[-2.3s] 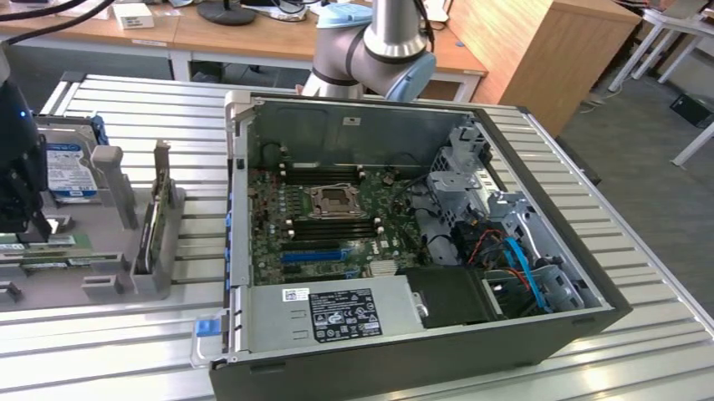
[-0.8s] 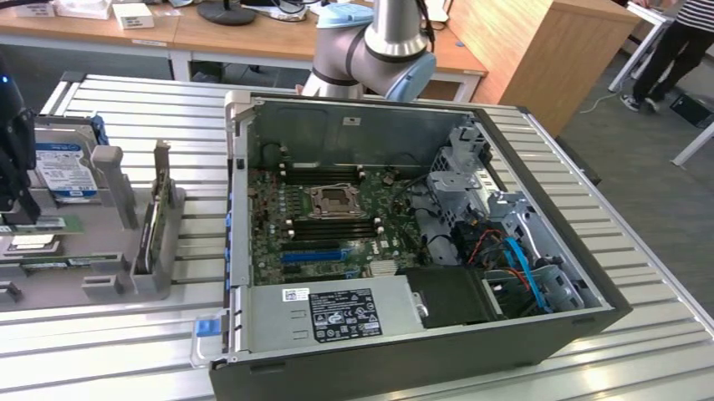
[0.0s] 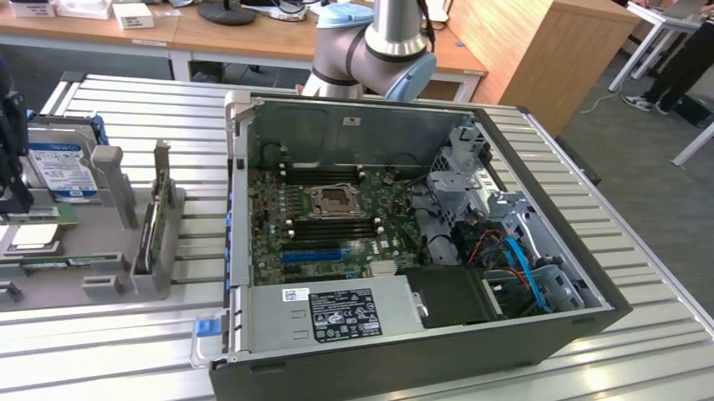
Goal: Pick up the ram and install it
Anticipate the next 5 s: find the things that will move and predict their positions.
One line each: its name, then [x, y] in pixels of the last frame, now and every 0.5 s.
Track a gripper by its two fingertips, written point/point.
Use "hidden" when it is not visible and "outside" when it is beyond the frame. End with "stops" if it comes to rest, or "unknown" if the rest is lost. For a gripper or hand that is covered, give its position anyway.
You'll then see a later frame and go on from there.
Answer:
green RAM stick: [17, 216] [15, 210] [14, 204] [13, 199] [12, 193] [11, 190] [11, 189] [10, 187] [9, 184] [8, 177] [7, 169]
black robot gripper: [13, 214]/[17, 209] [9, 207]/[13, 203] [6, 202]/[9, 198] [3, 197]/[6, 192] [1, 190]/[3, 185] [0, 187]/[2, 182] [0, 186]/[1, 182] [0, 184]/[1, 179] [0, 181]/[0, 176] outside outside

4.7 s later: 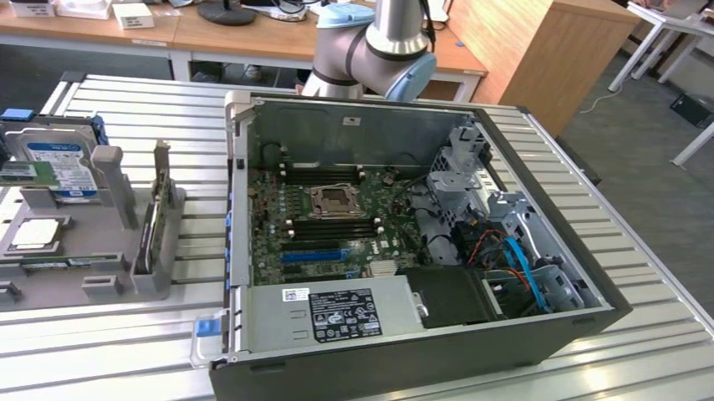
green RAM stick: [8, 174] [7, 167] [6, 162] [6, 159] [7, 159] [9, 159] [12, 159] [17, 159] [21, 159] [26, 159] [30, 159]
black robot gripper: outside outside outside outside outside outside [4, 155]/[7, 150] [17, 155]/[20, 151] [30, 155]/[33, 151] [43, 156]/[47, 151] [56, 156]/[60, 151]

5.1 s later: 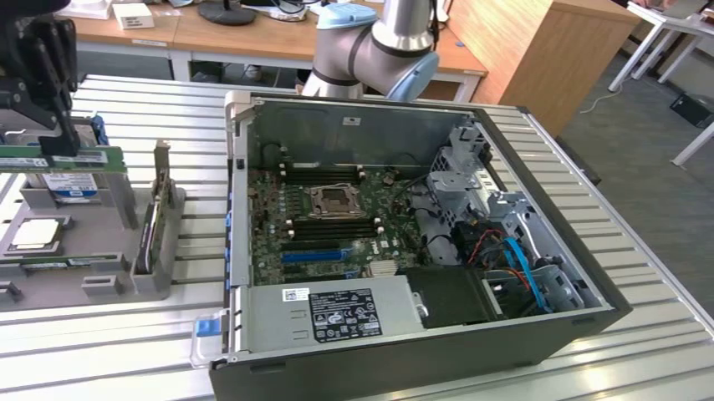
green RAM stick: [31, 159] [43, 159] [55, 159] [73, 159] [91, 159] [110, 160] [131, 160] [149, 161] [167, 161] [185, 162] [200, 162]
black robot gripper: [59, 156]/[62, 151] [74, 157]/[77, 152] [88, 157]/[91, 153] [104, 157]/[107, 153] [122, 157]/[124, 153] [141, 157]/[143, 153] [160, 158]/[162, 154] [178, 158]/[180, 154] [196, 158]/[197, 154] [213, 158]/[214, 154] [229, 159]/[230, 154]

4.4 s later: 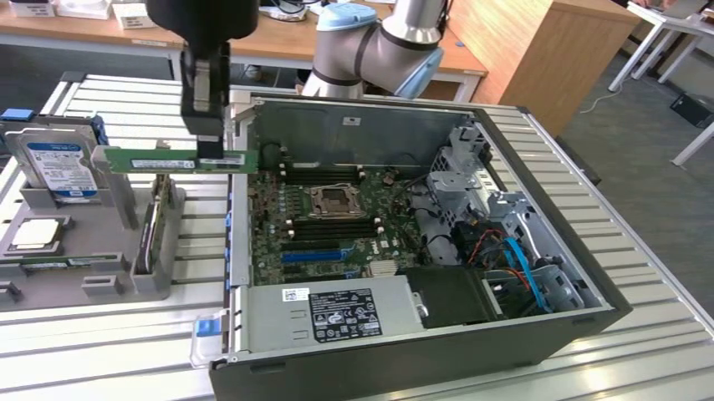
green RAM stick: [182, 162] [197, 162] [212, 162] [227, 163] [245, 163] [263, 163] [282, 164] [301, 164] [319, 164] [338, 165] [356, 165]
black robot gripper: [210, 158]/[211, 154] [225, 159]/[227, 154] [241, 159]/[242, 154] [257, 159]/[258, 155] [274, 160]/[275, 155] [291, 160]/[292, 156] [309, 161]/[310, 156] [328, 161]/[328, 157] [347, 162]/[347, 157] [366, 162]/[365, 158] [383, 163]/[382, 158]

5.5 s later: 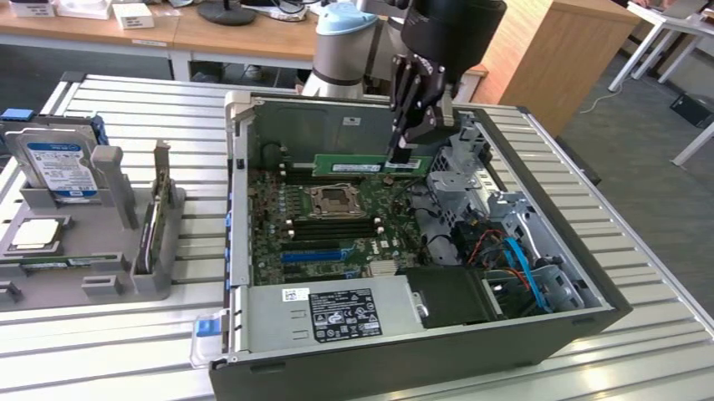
green RAM stick: [373, 166] [373, 166] [373, 165] [371, 163] [369, 156] [366, 150] [365, 145] [363, 139] [360, 134] stops
black robot gripper: [399, 164]/[398, 159] [400, 164]/[399, 159] [400, 162]/[399, 158] [398, 160]/[397, 156] [395, 154]/[394, 150] [392, 148]/[391, 143] [390, 143]/[389, 138] [387, 137]/[386, 133] [385, 132]/[384, 128] stops

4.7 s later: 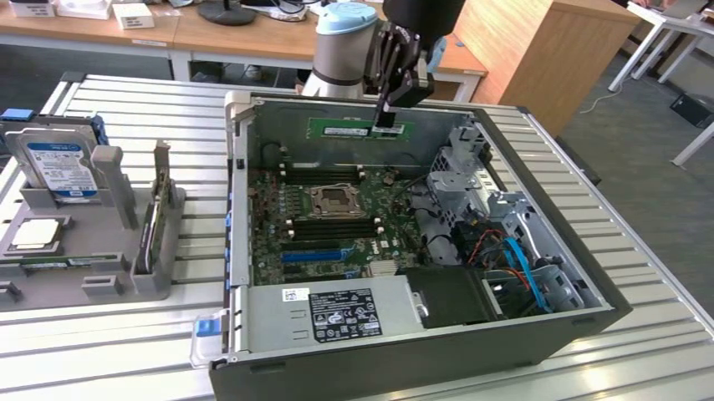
green RAM stick: [359, 129] [359, 131] [358, 135] [357, 140] [356, 145] [355, 150] [354, 154] [353, 158] [352, 162] stops
black robot gripper: [384, 128]/[383, 124] [383, 130]/[382, 126] [382, 134]/[381, 129] [381, 138]/[380, 134] [379, 143]/[378, 139] [378, 148]/[377, 143] [377, 152]/[376, 147] [376, 156]/[375, 151] [375, 160]/[374, 155] stops

